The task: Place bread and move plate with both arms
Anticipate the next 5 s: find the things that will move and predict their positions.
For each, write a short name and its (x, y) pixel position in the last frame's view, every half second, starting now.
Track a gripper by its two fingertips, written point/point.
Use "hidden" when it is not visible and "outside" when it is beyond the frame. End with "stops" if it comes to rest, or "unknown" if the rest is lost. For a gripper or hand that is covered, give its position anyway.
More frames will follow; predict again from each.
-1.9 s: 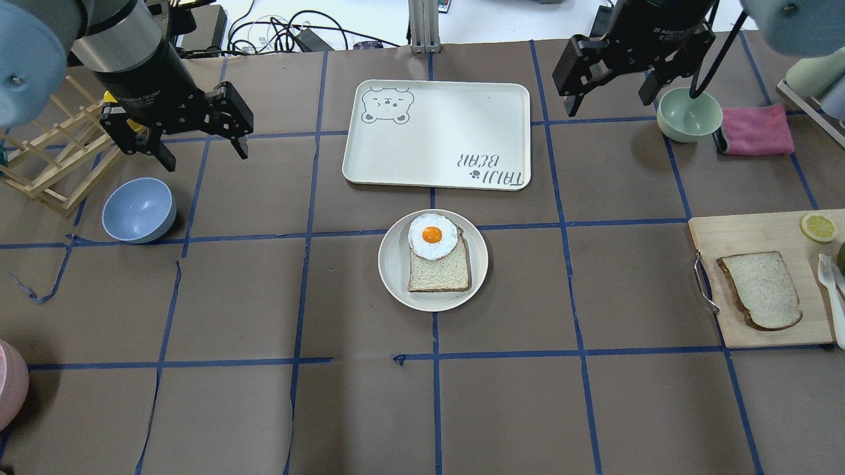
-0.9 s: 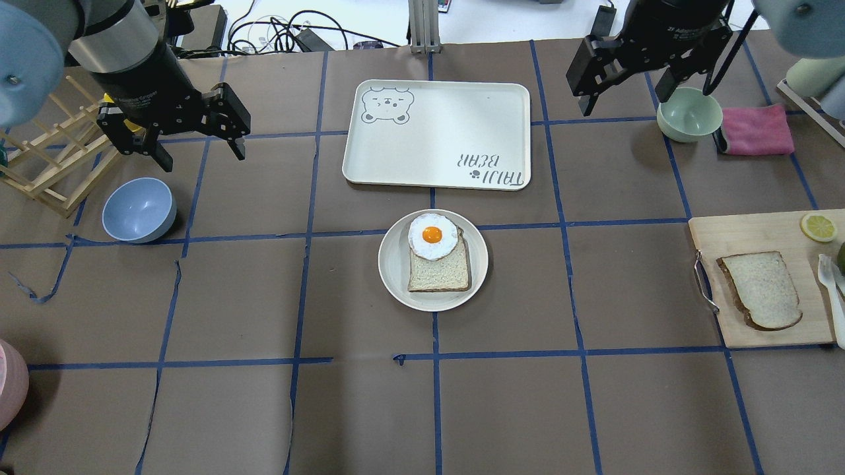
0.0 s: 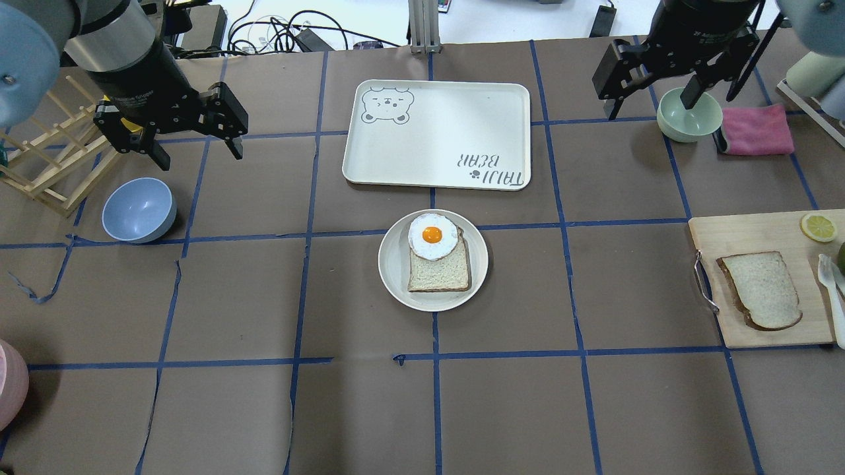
bread slice with dark crust: (760, 290) (760, 290) (760, 290) (760, 290) (760, 290) (760, 290) (762, 290) (764, 292) (766, 290) (762, 276) (731, 245)
robot's right gripper: (612, 116)/(683, 107) (607, 112)/(679, 104) (619, 138)/(689, 130) (676, 206)/(735, 201) (697, 267)/(742, 260) (719, 289)/(746, 284) (722, 295)/(744, 291) (735, 298)/(738, 297) (740, 292)/(743, 291) (740, 276)/(743, 275) (717, 241)/(720, 241)

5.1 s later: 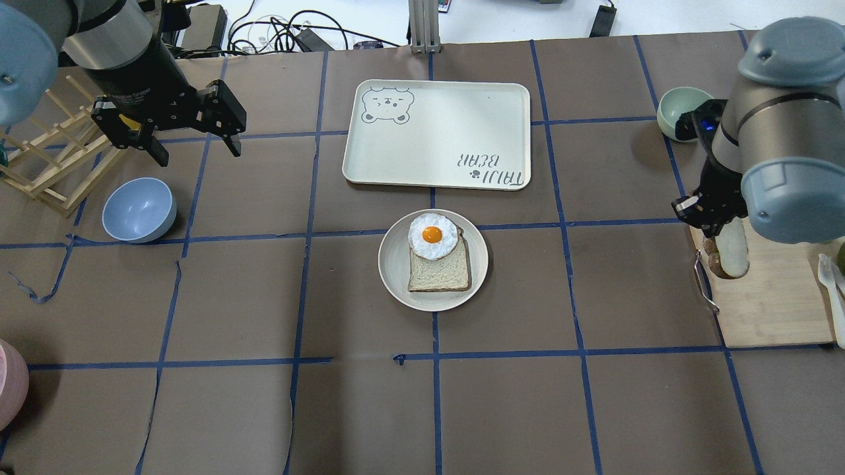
bread slice with dark crust: (726, 240) (610, 225) (483, 240) (445, 248) (437, 249) stops
robot's left gripper: (169, 162)/(236, 153) (169, 162)/(236, 153) (167, 162)/(234, 154) (162, 161)/(229, 156) (162, 161)/(229, 156) (163, 161)/(230, 156) (164, 161)/(231, 156) (175, 164)/(240, 158) (205, 182)/(267, 170) (249, 210)/(307, 198) (289, 236)/(342, 224)
robot's right gripper: (707, 234)/(710, 233) (560, 218)/(562, 217) (455, 231)/(458, 231) (425, 243)/(427, 243) (424, 247)/(426, 247) (418, 241)/(421, 241) (405, 228)/(431, 226) (447, 172)/(502, 164) (522, 110)/(587, 100) (547, 95)/(615, 82) (552, 106)/(621, 93)

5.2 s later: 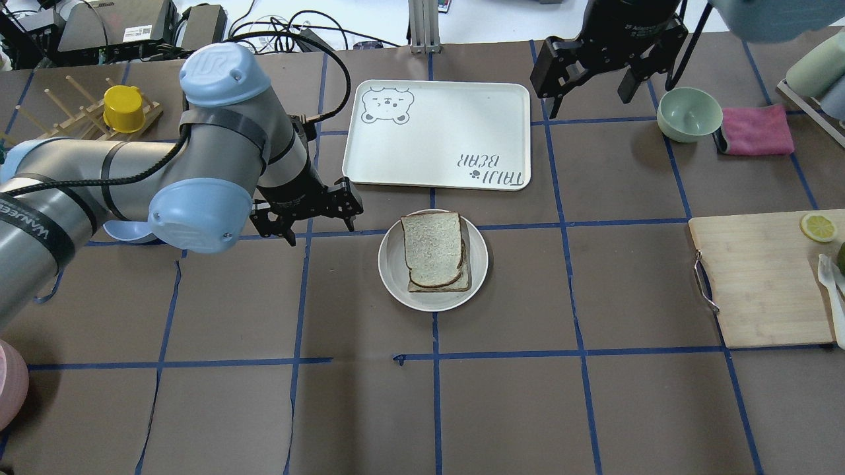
bread slice with dark crust: (433, 248) (433, 248) (432, 247) (428, 244) (424, 241) (423, 235) (429, 225) (429, 212) (424, 197) (427, 147) (437, 131)
round white plate: (433, 260) (433, 260) (432, 259) (430, 256) (428, 254) (428, 248) (432, 238) (429, 225) (423, 210) (423, 163) (431, 145)
square bread slice: (438, 261) (438, 261) (438, 260) (435, 257) (432, 254) (432, 248) (437, 238) (436, 225) (431, 210) (430, 163) (437, 146)
robot's left gripper: (300, 246)/(352, 233) (320, 250)/(364, 239) (346, 255)/(381, 248) (360, 259)/(389, 254) (370, 260)/(386, 258) (379, 256)/(386, 255) (382, 237)/(384, 236) (373, 224)/(375, 224) (368, 193)/(370, 193) (371, 152)/(373, 152) (385, 130)/(387, 130)
robot's right gripper: (552, 120)/(619, 107) (572, 132)/(642, 115) stops

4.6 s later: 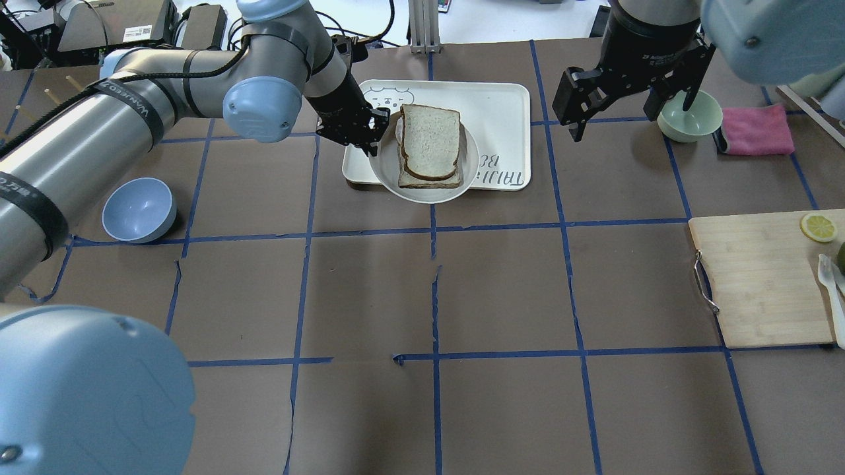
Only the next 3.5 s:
bread slice with dark crust: (429, 141) (440, 127) (449, 116) stops
round white plate: (424, 157) (434, 140) (442, 128) stops
square bread slice: (430, 157) (440, 141) (446, 129) stops
robot's left gripper: (374, 146)/(376, 145) (387, 126)/(389, 126) (393, 123)/(395, 122) (379, 117)/(399, 115) (325, 98)/(368, 94) (265, 105)/(318, 102) (232, 139)/(292, 133) (209, 186)/(273, 180)

